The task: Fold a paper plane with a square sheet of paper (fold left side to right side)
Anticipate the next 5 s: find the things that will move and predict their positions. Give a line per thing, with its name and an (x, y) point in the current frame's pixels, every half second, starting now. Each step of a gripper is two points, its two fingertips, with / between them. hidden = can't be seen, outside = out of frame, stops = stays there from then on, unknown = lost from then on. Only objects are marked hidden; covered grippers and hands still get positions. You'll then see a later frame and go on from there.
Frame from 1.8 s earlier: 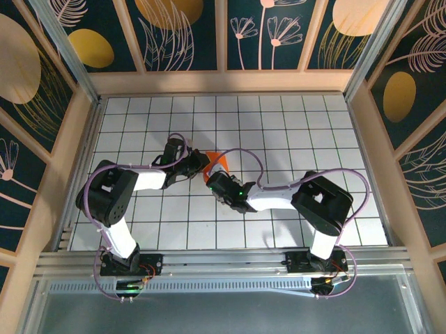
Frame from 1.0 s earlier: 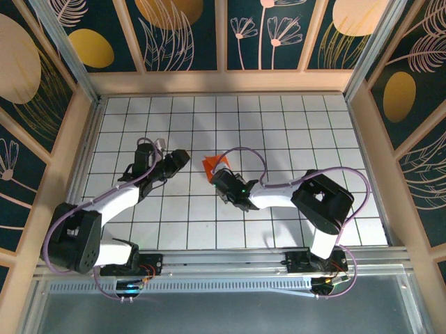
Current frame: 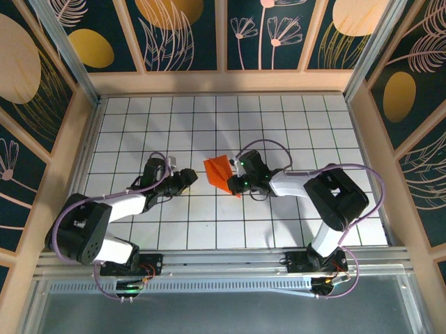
robot's left gripper: (191, 181)/(198, 174) (200, 179)/(207, 173) (206, 176)/(213, 170) (213, 174)/(219, 168) stops
robot's right gripper: (228, 183)/(229, 183) (226, 183)/(226, 183) (225, 185)/(226, 185) (225, 184)/(225, 184) (225, 185)/(225, 185) (224, 185)/(225, 185) (226, 180)/(230, 180) (225, 176)/(229, 175) (222, 175)/(225, 175) (223, 176)/(224, 176) (226, 176)/(226, 176)

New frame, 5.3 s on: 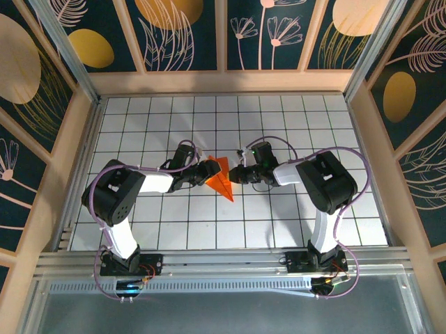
robot's left gripper: (213, 173)/(221, 167) (213, 173)/(221, 167) (213, 173)/(221, 167) (212, 172)/(220, 165) (215, 166)/(218, 164) (222, 167)/(222, 166) (222, 169)/(222, 169) stops
robot's right gripper: (228, 176)/(228, 176) (228, 177)/(228, 177) (228, 177)/(228, 177) (228, 177)/(228, 177) (228, 177)/(228, 177) (228, 177)/(228, 177) (228, 177)/(228, 177) (228, 177)/(228, 177) (227, 177)/(228, 177) (225, 176)/(228, 176) (231, 168)/(236, 168)

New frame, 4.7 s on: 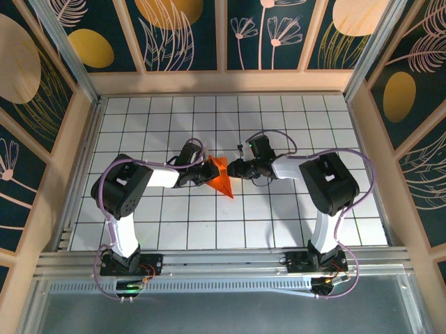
robot's right gripper: (227, 172)/(232, 172) (232, 174)/(232, 174) (225, 185)/(225, 185) (225, 190)/(225, 190) (225, 192)/(225, 192) (227, 194)/(227, 194) (227, 195)/(228, 195) (228, 196)/(229, 196) (226, 189)/(226, 189) stops

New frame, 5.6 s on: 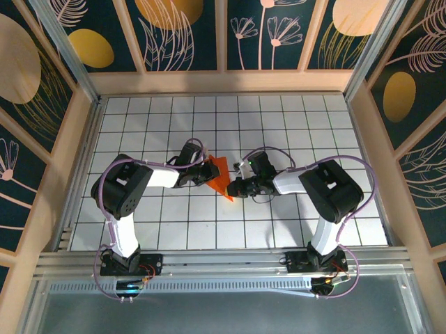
robot's right gripper: (225, 193)/(225, 193) (226, 193)/(226, 193) (227, 195)/(228, 195) (228, 196)/(229, 196) (227, 193)/(228, 193) (228, 197)/(228, 197) (229, 200)/(230, 200) (232, 203)/(232, 203) (227, 190)/(227, 190) (225, 189)/(225, 189) (227, 193)/(227, 193)

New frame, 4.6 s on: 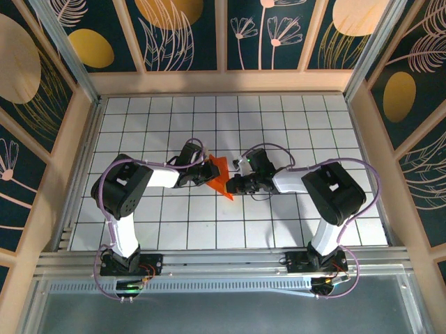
robot's left gripper: (220, 171)/(220, 171) (220, 171)/(220, 171) (220, 166)/(220, 166) (220, 174)/(220, 174) (225, 176)/(225, 176) (225, 174)/(225, 174) (221, 171)/(221, 171) (217, 162)/(217, 162) (212, 152)/(212, 152) (212, 152)/(212, 152) (225, 168)/(225, 168)

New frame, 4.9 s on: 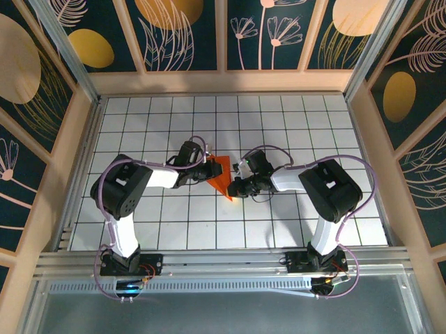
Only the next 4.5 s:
robot's right gripper: (228, 194)/(228, 194) (227, 193)/(228, 193) (223, 179)/(224, 179) (223, 181)/(224, 181) (224, 182)/(224, 182) (225, 183)/(225, 183) (228, 188)/(228, 188) (230, 192)/(230, 192) (227, 185)/(227, 185) (223, 184)/(223, 184)

